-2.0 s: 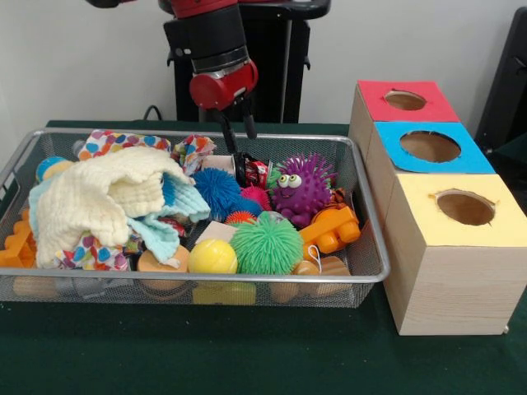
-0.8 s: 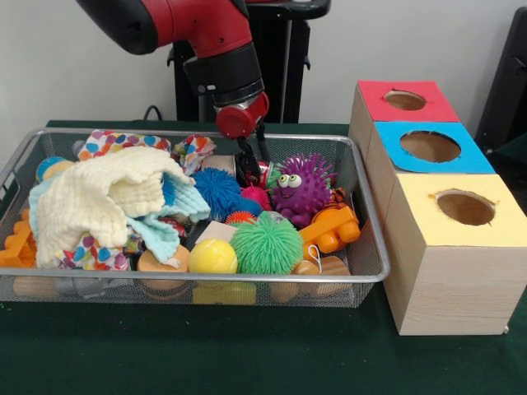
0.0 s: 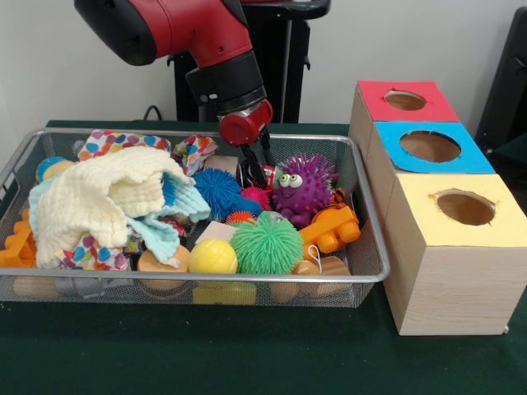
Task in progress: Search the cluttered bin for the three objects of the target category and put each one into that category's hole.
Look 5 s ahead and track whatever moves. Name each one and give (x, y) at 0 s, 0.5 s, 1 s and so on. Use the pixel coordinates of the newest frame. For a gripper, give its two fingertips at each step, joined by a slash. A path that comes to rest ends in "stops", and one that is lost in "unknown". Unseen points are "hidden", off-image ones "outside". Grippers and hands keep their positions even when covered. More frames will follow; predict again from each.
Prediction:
crushed red soda can: (257, 176) (259, 176) (259, 176) (254, 163) (247, 136) (239, 104) (260, 88) (257, 80) (273, 74) (304, 73) (339, 76)
gripper: (274, 171)/(268, 181) (274, 171)/(268, 180) (274, 171)/(267, 179) (265, 153)/(259, 158) (247, 122)/(247, 122) (249, 88)/(249, 88) (269, 75)/(269, 75) (264, 67)/(264, 67) (275, 58)/(275, 58) (312, 59)/(312, 59) (346, 63)/(346, 63)

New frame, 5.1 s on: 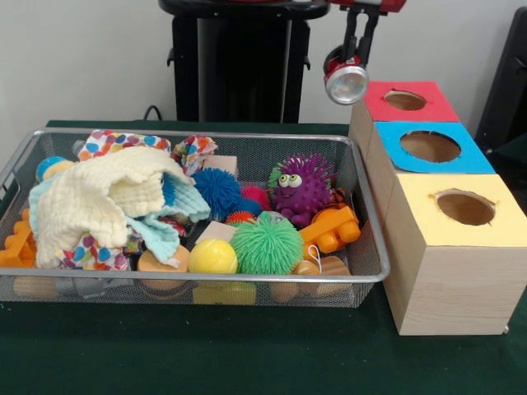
crushed red soda can: (346, 77) (371, 75) (374, 88) (372, 101) (372, 114) (378, 118) (377, 120) (385, 117) (404, 106) (418, 105) (423, 113)
gripper: (349, 62)/(349, 62) (376, 61)/(376, 61) (381, 71)/(381, 71) (372, 90)/(372, 90) (374, 101)/(374, 101) (386, 106)/(386, 106) (380, 106)/(380, 106) (391, 106)/(391, 106) (411, 91)/(411, 91) (425, 90)/(425, 90) (430, 100)/(430, 100)

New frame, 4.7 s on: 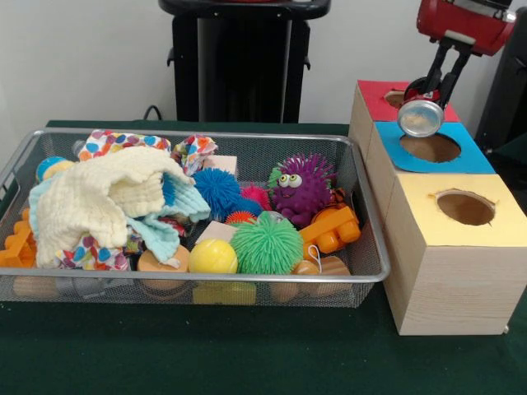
crushed red soda can: (422, 109) (423, 115) (429, 123) (444, 126) (425, 162) stops
gripper: (428, 94)/(428, 94) (430, 102)/(430, 102) (436, 108)/(436, 108) (452, 112)/(452, 112) (476, 118)/(445, 107) (480, 118)/(449, 108) (451, 105)/(417, 94) (393, 88)/(359, 79) (298, 78)/(264, 68) (253, 88)/(215, 82) (279, 117)/(242, 111)

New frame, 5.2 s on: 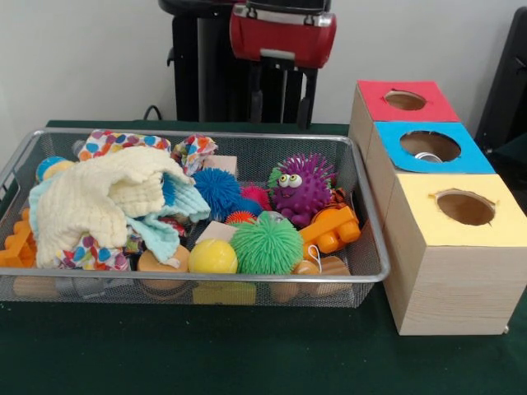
gripper: (291, 128)/(255, 123) (322, 137)/(287, 133) (329, 138)/(294, 134) (329, 136)/(294, 132) (337, 122)/(306, 113) (325, 121)/(303, 109) (322, 124)/(309, 111) (298, 146)/(288, 135) (275, 160)/(267, 148) (292, 169)/(283, 156) (304, 182)/(293, 168)

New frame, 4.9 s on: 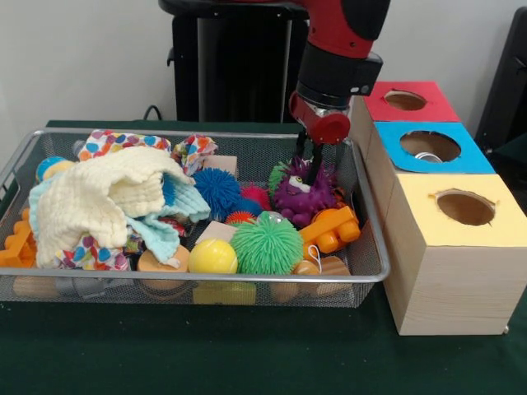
gripper: (303, 178)/(292, 165) (301, 191)/(289, 177) (302, 166)/(291, 150) (306, 153)/(295, 139) (308, 156)/(296, 141) (308, 157)/(296, 142) (314, 167)/(301, 152) (327, 173)/(313, 157) (332, 174)/(318, 158) (341, 172)/(326, 156) (341, 172)/(326, 155)

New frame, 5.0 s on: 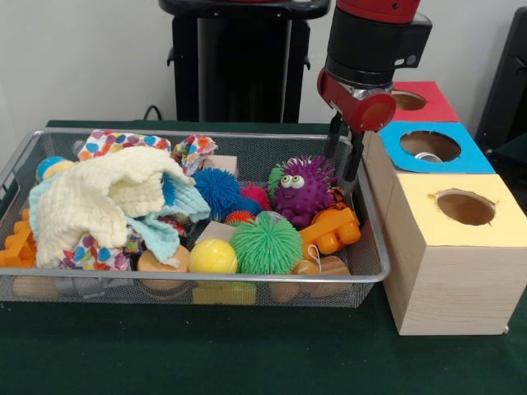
gripper: (341, 172)/(326, 155) (341, 172)/(326, 155) (341, 172)/(326, 156) (333, 173)/(319, 156) (325, 173)/(311, 157) (326, 174)/(312, 157) (327, 175)/(313, 158) (329, 176)/(315, 159) (330, 176)/(316, 160) (333, 177)/(318, 161) (338, 180)/(322, 163)

